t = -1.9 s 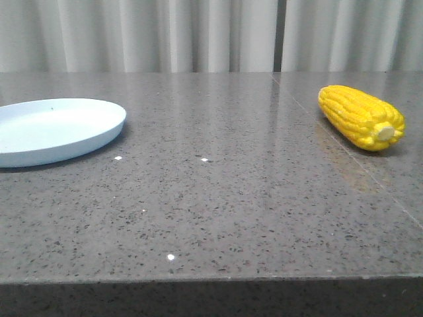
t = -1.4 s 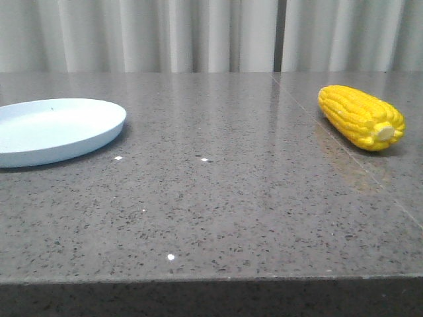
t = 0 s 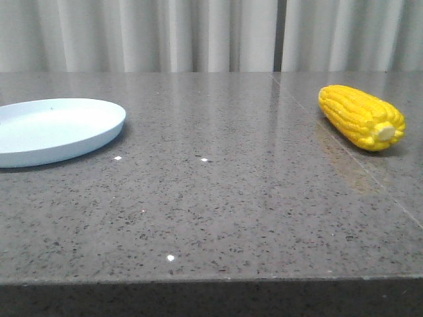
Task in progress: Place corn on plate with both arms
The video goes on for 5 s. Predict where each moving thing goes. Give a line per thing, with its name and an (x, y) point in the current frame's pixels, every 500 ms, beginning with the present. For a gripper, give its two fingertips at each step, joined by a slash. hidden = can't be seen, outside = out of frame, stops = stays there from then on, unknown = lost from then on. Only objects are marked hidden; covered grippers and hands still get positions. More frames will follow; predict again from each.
light blue plate: (38, 132) (38, 132) (38, 132) (38, 132) (38, 132) (40, 133) (64, 132) (150, 111) (175, 122) (178, 137) (178, 137)
robot's left gripper: outside outside outside outside outside outside outside (68, 68)/(69, 68) (105, 120)/(113, 117) (38, 48)/(51, 46) outside

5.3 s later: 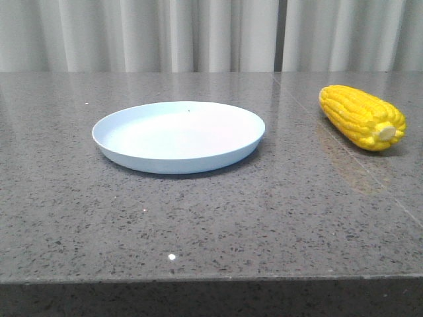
yellow corn cob: (362, 117) (362, 117) (362, 117) (363, 116) (359, 105) (314, 58) (210, 97) (187, 116) (171, 121) stops
robot's right gripper: outside outside outside (341, 91)/(388, 101) (340, 110)/(371, 116) (279, 42)/(311, 53) (183, 94)/(220, 106) (172, 99)/(219, 117) (229, 15)/(266, 35) outside outside

